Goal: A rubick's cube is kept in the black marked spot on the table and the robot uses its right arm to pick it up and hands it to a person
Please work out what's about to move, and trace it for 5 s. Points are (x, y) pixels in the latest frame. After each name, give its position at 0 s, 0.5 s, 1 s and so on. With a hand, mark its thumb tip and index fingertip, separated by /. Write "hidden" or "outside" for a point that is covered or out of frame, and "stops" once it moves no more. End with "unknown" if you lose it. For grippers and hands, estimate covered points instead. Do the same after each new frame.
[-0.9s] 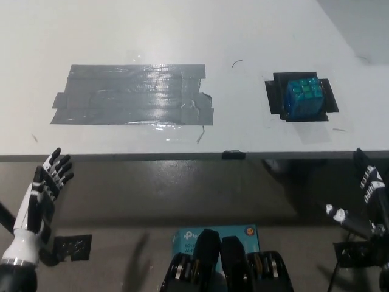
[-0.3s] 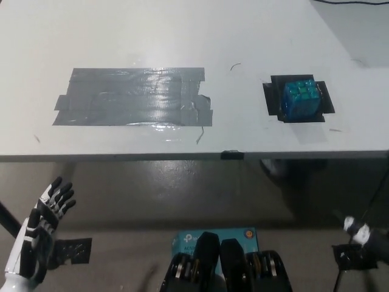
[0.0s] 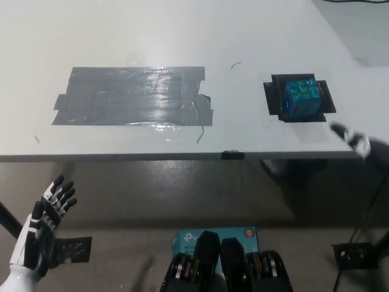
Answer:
blue-green Rubik's cube: (303, 99) (303, 99) (303, 99) (303, 99) (302, 98) (304, 92) (304, 91) (308, 71) (308, 34) hidden hidden
left robot hand: (39, 202)/(62, 176) (39, 202)/(63, 179) (39, 199)/(63, 175) (39, 196)/(62, 172) (49, 194)/(62, 170) (47, 188)/(61, 167) (48, 187)/(58, 161) (46, 181)/(57, 157) (45, 178)/(57, 156) (43, 172)/(58, 151) (41, 171)/(58, 148)
right robot hand: (331, 126)/(388, 76) (293, 85)/(330, 24) (285, 103)/(316, 56) (284, 110)/(316, 68) (283, 107)/(312, 66) (284, 98)/(303, 68) (285, 92)/(302, 70) (287, 72)/(315, 43) (279, 26)/(316, 1) (255, 4)/(297, 0) (242, 0)/(276, 0)
human hand: outside outside outside outside outside outside outside outside outside (215, 18)/(227, 52) (203, 47)/(221, 80)

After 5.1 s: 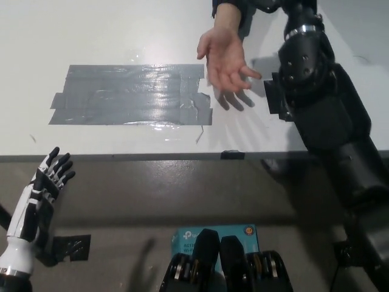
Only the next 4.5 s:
blue-green Rubik's cube: hidden hidden (239, 32) (232, 20) (223, 21) hidden hidden hidden hidden hidden
left robot hand: (40, 172)/(58, 148) (53, 202)/(76, 161) (66, 208)/(96, 162) (71, 209)/(102, 163) (72, 209)/(103, 162) (70, 206)/(101, 160) (73, 205)/(102, 163) (69, 202)/(104, 165) (69, 201)/(99, 171) (53, 202)/(76, 172)
right robot hand: (239, 0)/(270, 0) (225, 0)/(252, 0) (220, 29)/(243, 5) (213, 26)/(235, 2) (203, 32)/(226, 0) (211, 13)/(243, 0) (229, 30)/(264, 0) (252, 131)/(283, 74) (285, 209)/(322, 146) (314, 239)/(358, 183)
human hand: (199, 57)/(219, 89) (185, 36)/(203, 68) (193, 26)/(207, 59) (204, 7)/(211, 47) (204, 7)/(205, 44) outside outside outside outside outside

